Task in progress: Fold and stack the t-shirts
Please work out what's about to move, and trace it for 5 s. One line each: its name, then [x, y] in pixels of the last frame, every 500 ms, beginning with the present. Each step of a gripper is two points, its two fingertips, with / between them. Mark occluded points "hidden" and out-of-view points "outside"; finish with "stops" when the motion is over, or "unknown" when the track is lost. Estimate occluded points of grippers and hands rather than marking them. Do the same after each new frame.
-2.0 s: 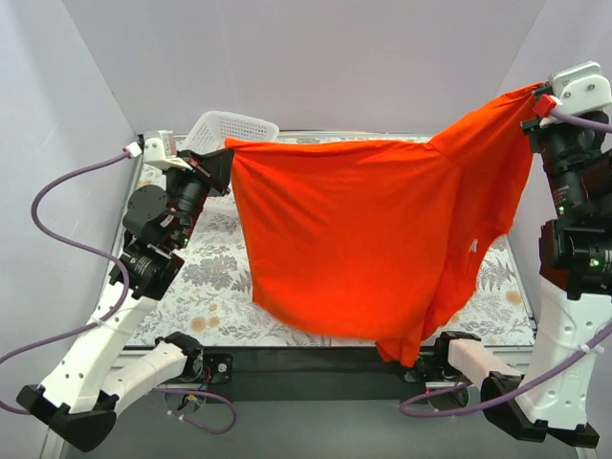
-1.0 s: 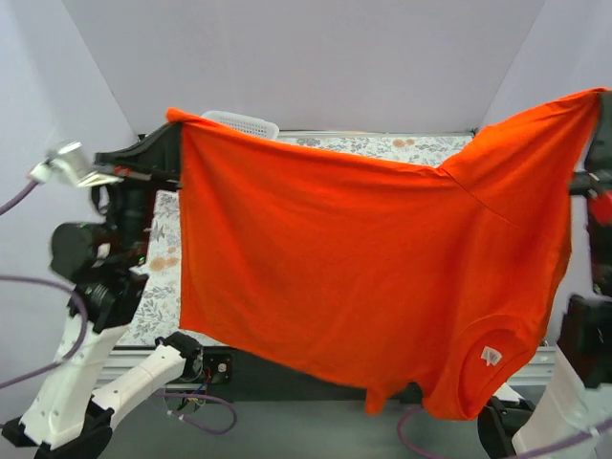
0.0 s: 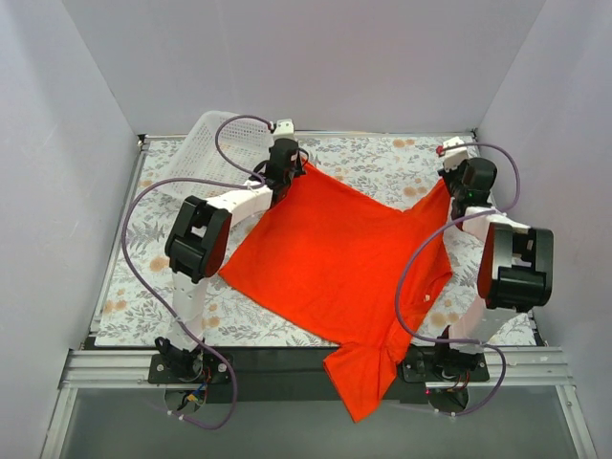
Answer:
orange t-shirt: [346, 271] [371, 232] [370, 226] [370, 226] [370, 226] [370, 226] [382, 234] [391, 238] stops
robot's left gripper: [293, 160]/[296, 160] [287, 149]/[291, 149] [283, 140]/[297, 138] [280, 137]/[302, 136] [256, 230]/[278, 228] [259, 245]/[282, 246] [257, 249]/[280, 250] [259, 253]/[281, 255] [263, 254]/[287, 259] [276, 207]/[302, 207] [291, 162]/[306, 158]
robot's right gripper: [457, 173]/[459, 173] [459, 130]/[461, 129] [436, 122]/[462, 113] [449, 177]/[480, 158] [427, 266]/[443, 254] [415, 290]/[427, 280] [440, 280]/[442, 279] [481, 299]/[483, 298] [483, 301]/[505, 292] [442, 229]/[459, 218] [441, 163]/[455, 162]

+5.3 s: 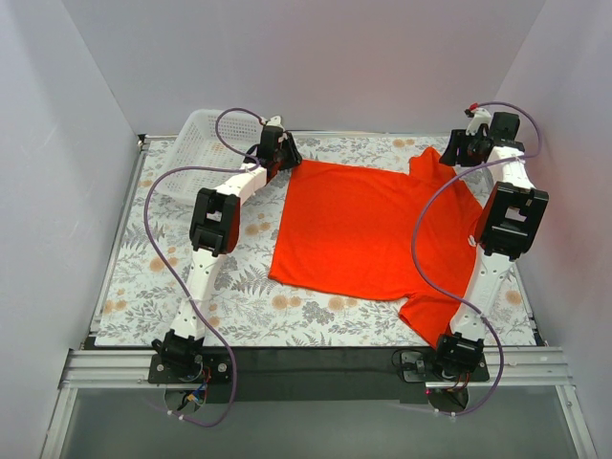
orange t-shirt: [392, 239] [392, 241] [392, 243] [392, 244] [392, 244] [391, 245] [391, 246] [391, 246] [388, 242] [399, 168] [396, 145]
robot's left gripper: [293, 161]/[302, 158] [297, 163]/[300, 162] [284, 178]/[287, 178] [282, 179]/[285, 178] [282, 181]/[285, 180] [281, 184]/[284, 183] [281, 184]/[284, 184] [281, 185]/[284, 184] [280, 169]/[283, 169] [250, 95]/[254, 94] [134, 48]/[139, 47]
robot's right gripper: [441, 161]/[455, 160] [439, 156]/[453, 157] [432, 149]/[445, 150] [429, 151]/[442, 153] [435, 156]/[437, 156] [439, 174]/[446, 174] [443, 162]/[451, 162] [441, 167]/[447, 168] [440, 170]/[441, 170] [511, 64]/[515, 62] outside

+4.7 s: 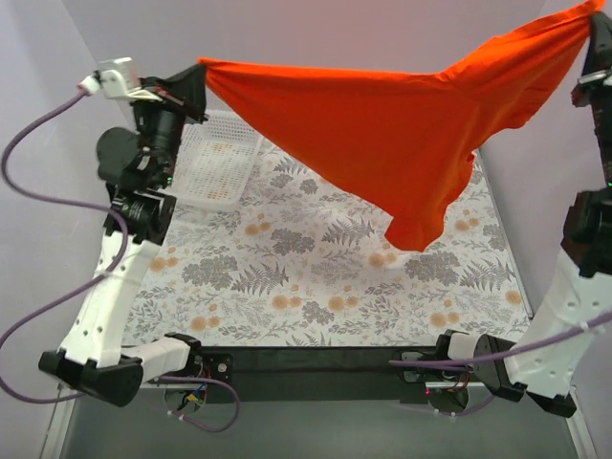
orange t-shirt: [406, 122] [387, 164] [358, 258] [356, 257] [359, 242] [360, 241] [359, 245] [358, 243] [356, 245] stops
robot's left gripper: [196, 63]/[201, 62] [157, 60]/[162, 59] [256, 135]/[260, 134] [281, 154]/[284, 154] [278, 141]/[282, 140] [278, 138]/[281, 137] [273, 153]/[277, 153] [270, 140]/[274, 140] [269, 141]/[273, 141] [270, 143]/[274, 143] [270, 151]/[273, 151]
robot's right gripper: [597, 10]/[604, 8] outside [469, 147]/[471, 146] [450, 169]/[452, 168] [451, 144]/[453, 143] [450, 149]/[452, 149] [444, 171]/[446, 170] [444, 172]/[446, 171] [439, 182]/[441, 181] [441, 185]/[443, 184] [437, 192]/[439, 191]

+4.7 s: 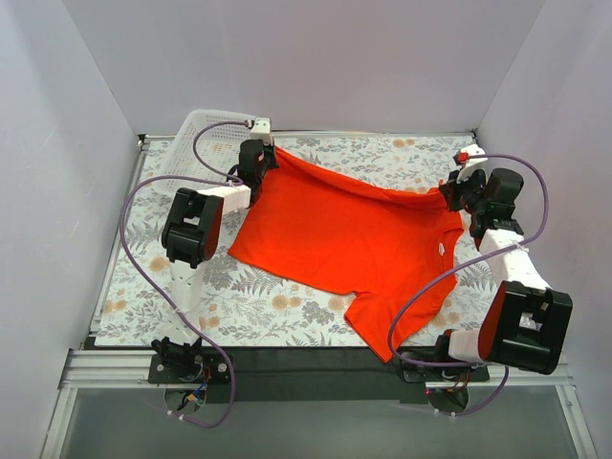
robot's left gripper: [270, 148]/[273, 148] [270, 150]/[273, 150] [269, 150]/[273, 150] [269, 150]/[272, 150] [267, 152]/[271, 152] [265, 164]/[269, 165] [257, 158]/[276, 161] [262, 154]/[282, 156] [269, 158]/[286, 160] [269, 172]/[285, 175] [268, 184]/[281, 186]
robot's right gripper: [440, 186]/[442, 186] [434, 197]/[435, 196] [428, 207]/[430, 206] [424, 211]/[425, 210] [419, 216]/[420, 214] [419, 217]/[421, 216] [420, 222]/[422, 221] [421, 228]/[422, 227] [420, 240]/[421, 238] [419, 250]/[420, 248] [413, 262]/[414, 261]

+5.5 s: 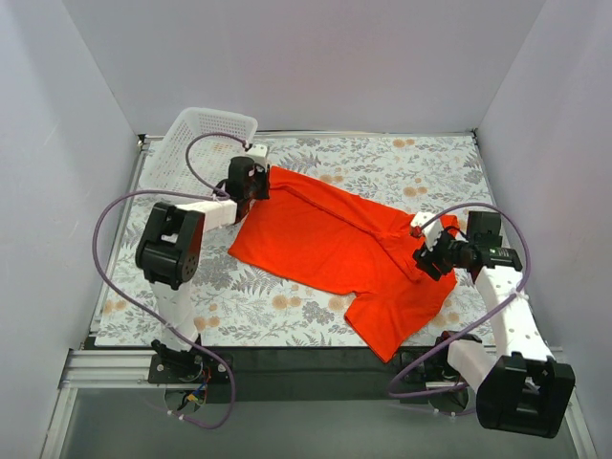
robot's left gripper: [263, 183]/[270, 184] [229, 155]/[256, 159] [225, 199]/[252, 203] [224, 199]/[251, 203] [225, 199]/[251, 203] [229, 200]/[255, 205] [259, 214]/[279, 223] stops
robot's right gripper: [417, 265]/[427, 248] [451, 228]/[466, 228] [450, 216]/[463, 219] [455, 222]/[457, 222] [463, 232]/[465, 233] [469, 235]/[473, 236] [415, 249]/[425, 243] [401, 260]/[411, 252] [399, 264]/[404, 260] [391, 261]/[392, 260] [381, 283]/[387, 270]

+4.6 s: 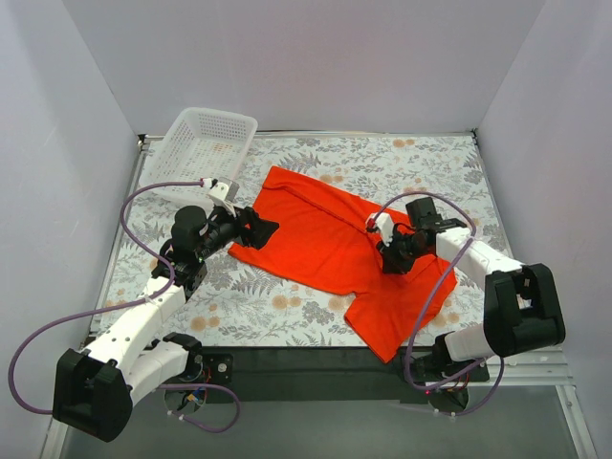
orange t-shirt: [354, 256] [354, 256] [354, 256] [354, 256] [354, 256] [354, 256] [354, 256] [354, 256] [356, 255] [367, 249] [378, 243]
robot's left gripper: [258, 214]/[278, 223] [258, 214]/[278, 224] [257, 215]/[278, 224] [257, 215]/[278, 224] [280, 189]/[299, 189] [290, 186]/[308, 185] [291, 178]/[309, 178] [294, 175]/[311, 175] [286, 178]/[305, 178] [278, 178]/[298, 176] [278, 175]/[298, 173]
robot's right gripper: [383, 272]/[385, 268] [379, 271]/[386, 260] [369, 262]/[371, 258] [361, 270]/[367, 257] [440, 232]/[460, 228] [452, 235]/[470, 239] [459, 220]/[475, 221] [450, 226]/[460, 228] [453, 228]/[456, 229] [462, 230]/[464, 231] [473, 213]/[475, 213]

